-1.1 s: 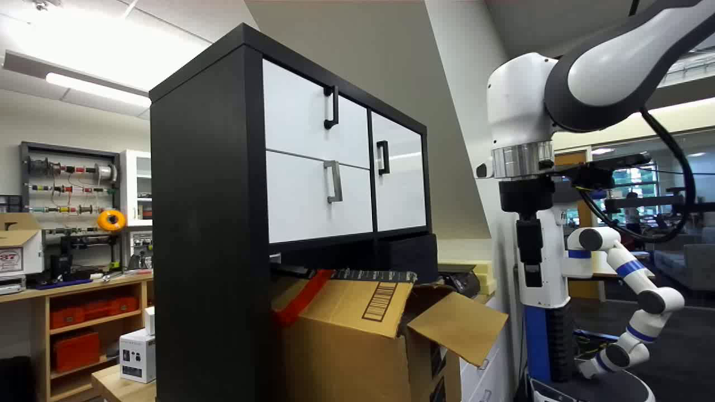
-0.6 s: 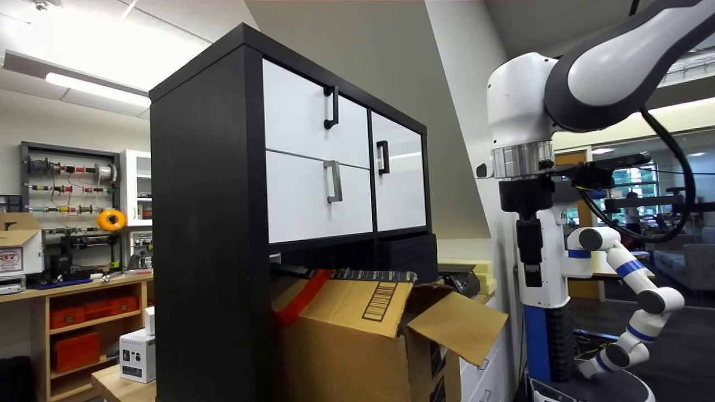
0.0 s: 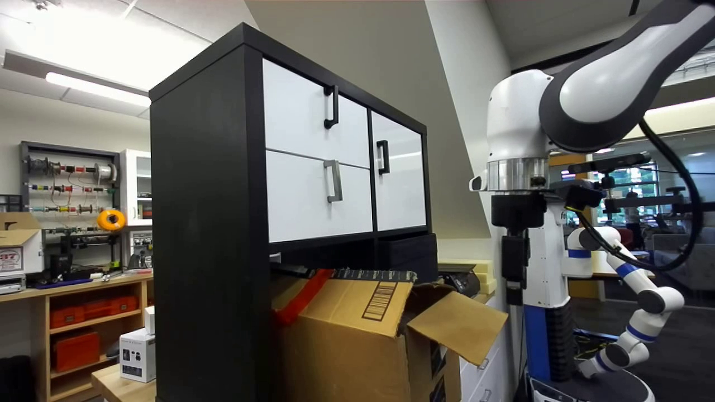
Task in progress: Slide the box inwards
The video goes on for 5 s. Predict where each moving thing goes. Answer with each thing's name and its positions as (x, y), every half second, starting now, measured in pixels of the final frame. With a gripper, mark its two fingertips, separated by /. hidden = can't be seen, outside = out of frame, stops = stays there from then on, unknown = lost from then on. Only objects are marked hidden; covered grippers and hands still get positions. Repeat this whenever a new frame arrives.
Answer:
brown cardboard box: (366, 347) (366, 347) (366, 347) (366, 347) (364, 347) (353, 346) (334, 342) (320, 339) stops
black robot gripper: (515, 304)/(513, 296) (498, 331)/(500, 319) (484, 357)/(488, 342) (449, 345)/(459, 332) (425, 334)/(437, 323) (404, 330)/(419, 319) (376, 322)/(395, 313) (355, 319)/(376, 310) (357, 321)/(377, 312) (388, 336)/(406, 324) (411, 347)/(427, 334)

